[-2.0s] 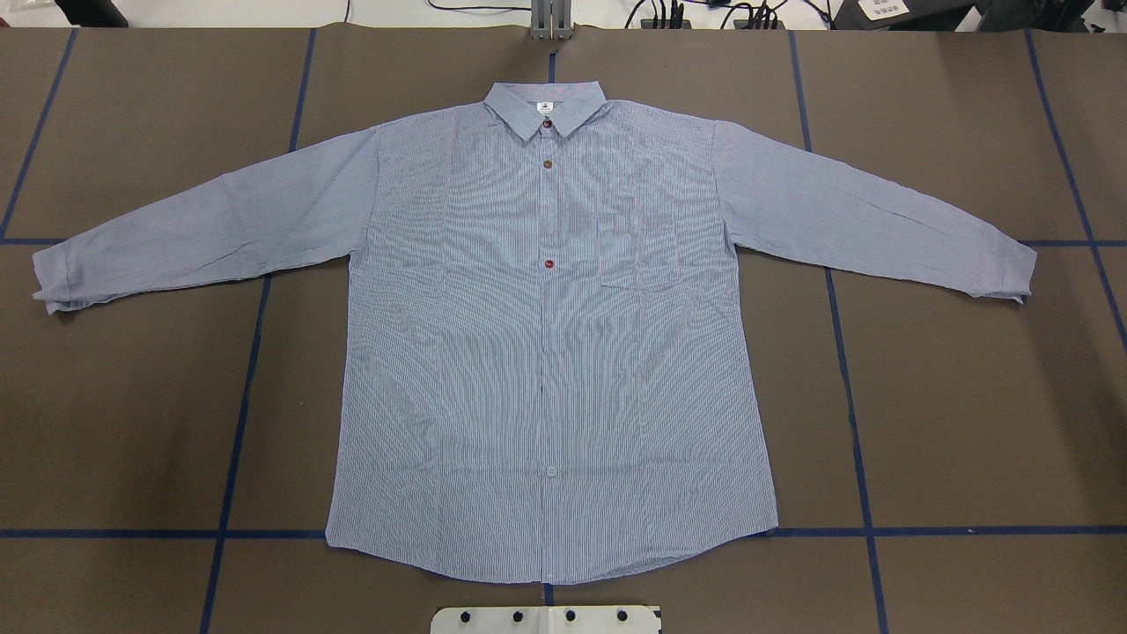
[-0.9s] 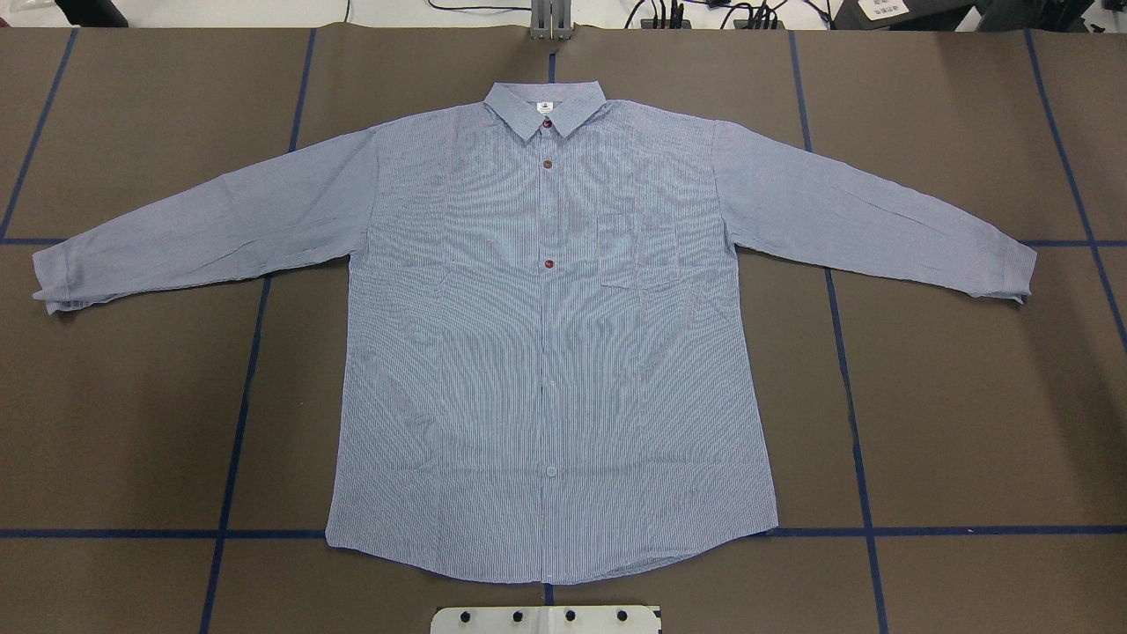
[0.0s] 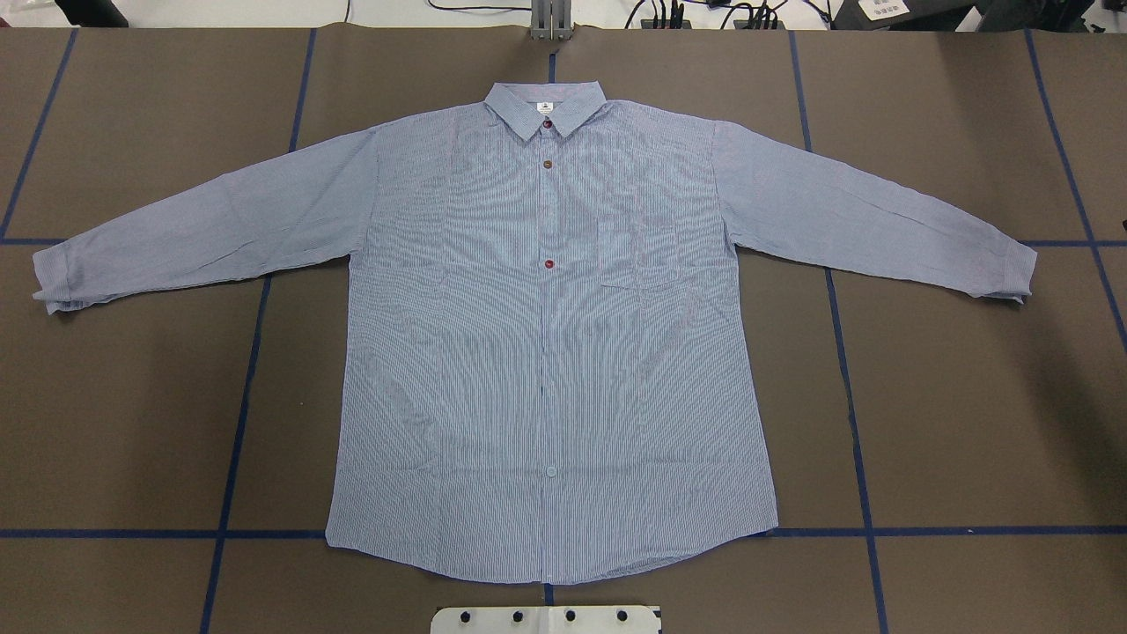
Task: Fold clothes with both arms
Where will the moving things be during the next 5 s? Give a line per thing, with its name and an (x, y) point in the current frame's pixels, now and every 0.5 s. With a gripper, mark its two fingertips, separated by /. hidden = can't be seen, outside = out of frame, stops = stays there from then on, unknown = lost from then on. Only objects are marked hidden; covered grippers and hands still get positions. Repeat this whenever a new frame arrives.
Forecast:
robot's right gripper: outside (1056, 235)/(1115, 228) (1018, 257)/(1074, 251) (997, 273)/(1052, 265) (992, 281)/(1047, 273) (992, 288)/(1047, 280) (992, 293)/(1041, 286) (998, 295)/(1030, 290) (1000, 290)/(1014, 288) (986, 270)/(992, 269) (966, 213)/(971, 211)

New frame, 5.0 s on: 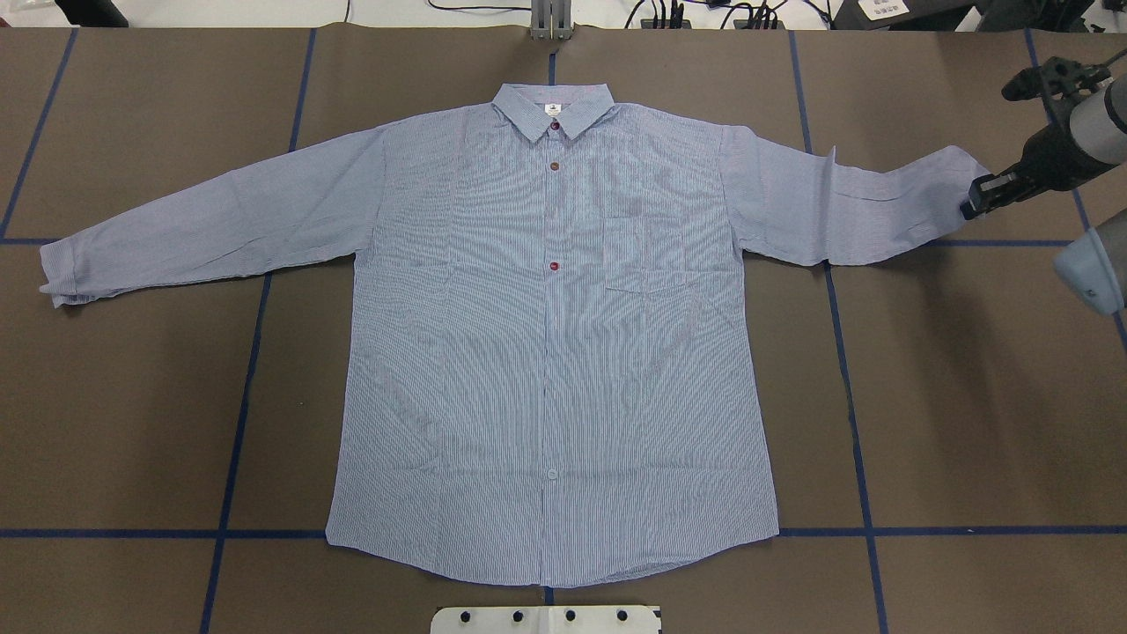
blue striped shirt: (546, 319) (539, 318) (529, 319) (523, 322) stops
robot's right gripper: (966, 214)/(971, 213) (931, 138)/(936, 136) (814, 118)/(821, 117) (707, 111)/(714, 110) (651, 79)/(658, 78) (597, 76)/(604, 75) (565, 113)/(572, 112) (542, 144)/(548, 143) (516, 173)/(522, 171) (470, 209)/(485, 205) (434, 228)/(492, 209)

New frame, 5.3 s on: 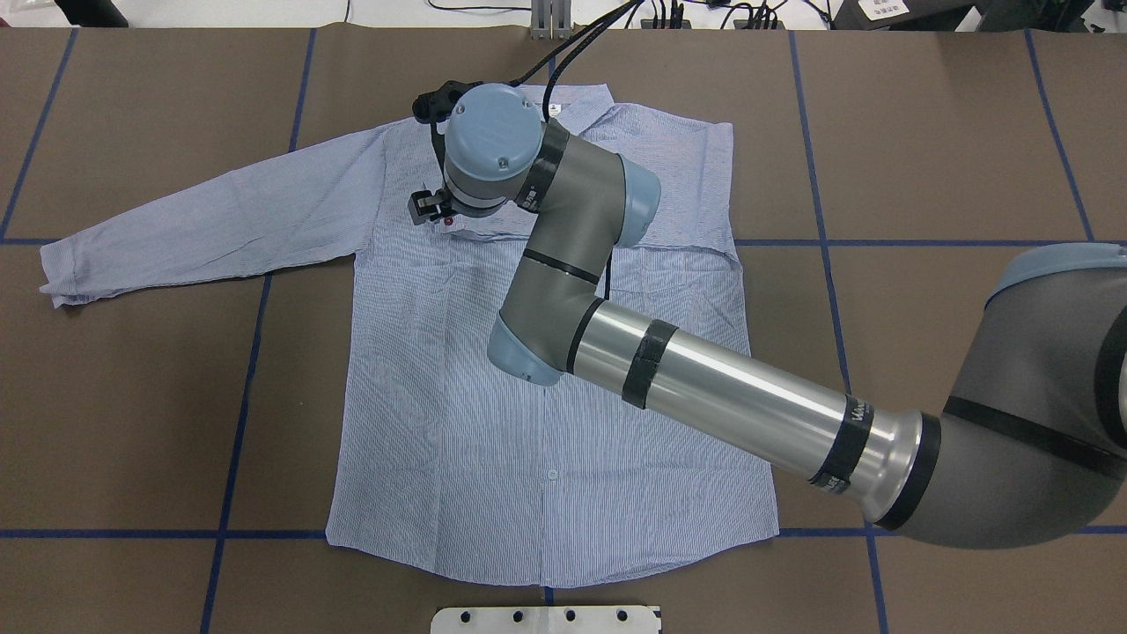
robot's left gripper: outside outside outside/(17, 237) (16, 293)/(73, 270) (28, 300)/(81, 280) (34, 298)/(76, 283) (51, 292)/(68, 286) (67, 283)/(69, 283) (93, 259)/(94, 258) (149, 179)/(151, 179) (254, 116)/(256, 115)
robot's right gripper: (440, 215)/(501, 197) (494, 183)/(562, 173) (600, 194)/(671, 184) (681, 181)/(756, 167) (706, 175)/(781, 161) (707, 175)/(782, 161) (708, 177)/(782, 162) (716, 182)/(790, 168) (727, 176)/(800, 162) (746, 167)/(820, 155) (769, 159)/(844, 148)

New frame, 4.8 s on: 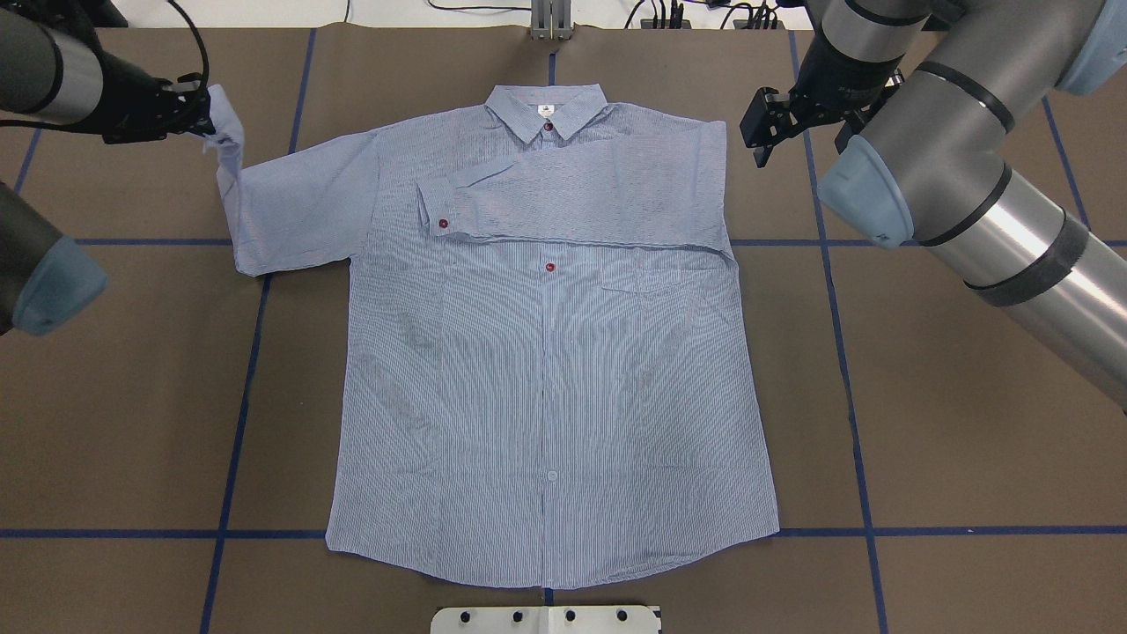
blue striped shirt: (530, 329) (539, 332) (544, 335) (547, 338) stops
robot's left gripper: (214, 128)/(215, 127) (344, 113)/(346, 112) (428, 113)/(429, 112) (476, 125)/(477, 124) (504, 167)/(506, 166) (563, 200)/(564, 199) (603, 248)/(605, 248) (612, 260)/(615, 260) (628, 282)/(693, 288) (599, 286)/(669, 295) (503, 271)/(575, 280)
robot's right gripper: (761, 162)/(836, 150) (784, 157)/(859, 146) (798, 154)/(872, 143) (807, 157)/(881, 147) (811, 160)/(885, 150) (812, 162)/(886, 152) (814, 163)/(888, 153) (815, 163)/(889, 154) (816, 163)/(890, 154) (825, 192)/(897, 188) (807, 281)/(878, 281)

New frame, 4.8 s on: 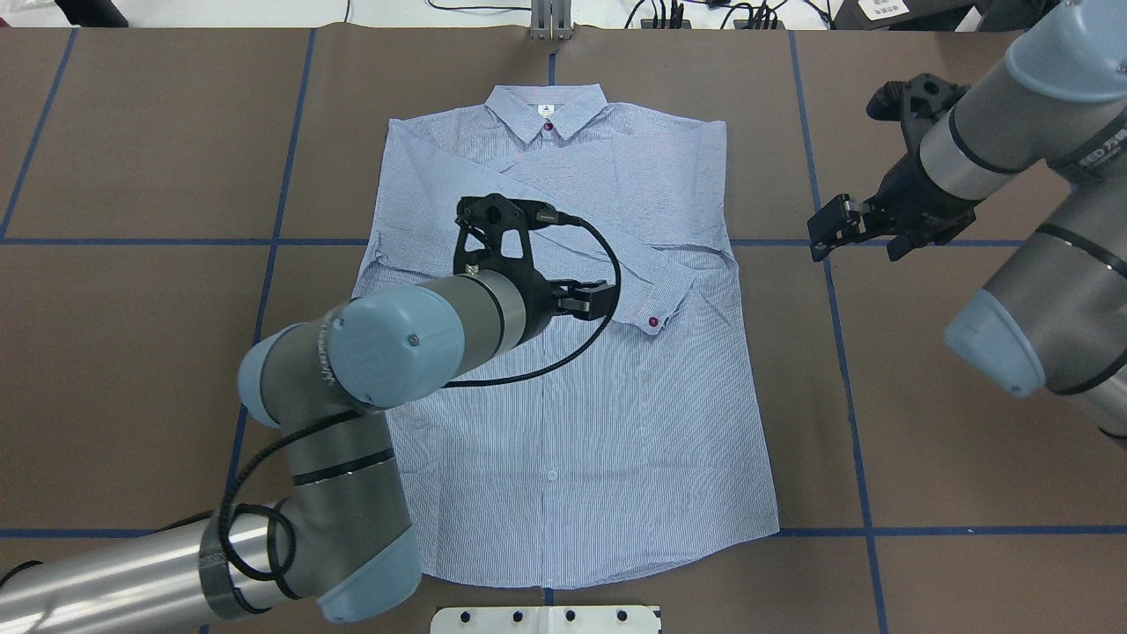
robot's left gripper: (532, 279)/(602, 287) (440, 257)/(513, 268) (392, 251)/(466, 265) (389, 252)/(463, 266) (386, 251)/(461, 265) (384, 252)/(459, 266) (384, 252)/(459, 266) (379, 251)/(453, 265) (333, 272)/(408, 285) (268, 309)/(338, 322) (245, 368)/(312, 375)
robot's right gripper: (816, 253)/(886, 252) (769, 350)/(841, 351) (732, 448)/(802, 447) (737, 509)/(806, 506) (739, 534)/(799, 531) (750, 536)/(794, 534) (771, 535)/(773, 535) (767, 531)/(769, 531) (768, 517)/(769, 517) (763, 490)/(764, 490) (751, 468)/(753, 469)

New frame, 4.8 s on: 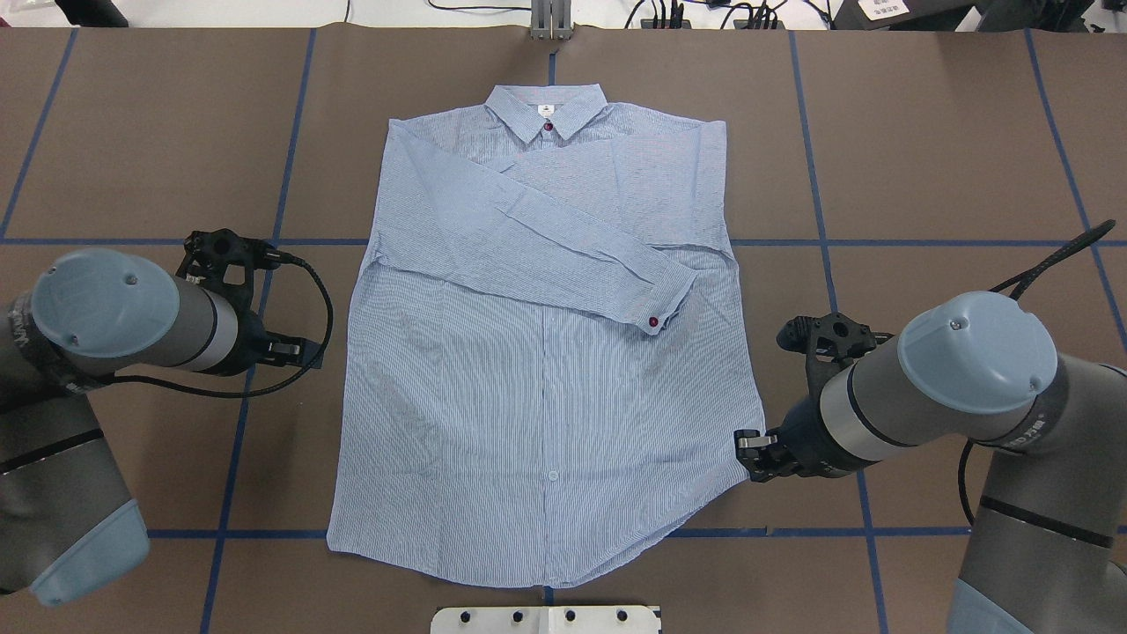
robot's left gripper: (246, 348)/(313, 358) (265, 426)/(336, 424) (302, 519)/(372, 504) (318, 551)/(373, 538) (315, 550)/(364, 539) (321, 548)/(361, 539) (324, 541)/(357, 533) (323, 537)/(356, 529) (326, 537)/(353, 530) (340, 533)/(340, 533) (328, 526)/(328, 526)

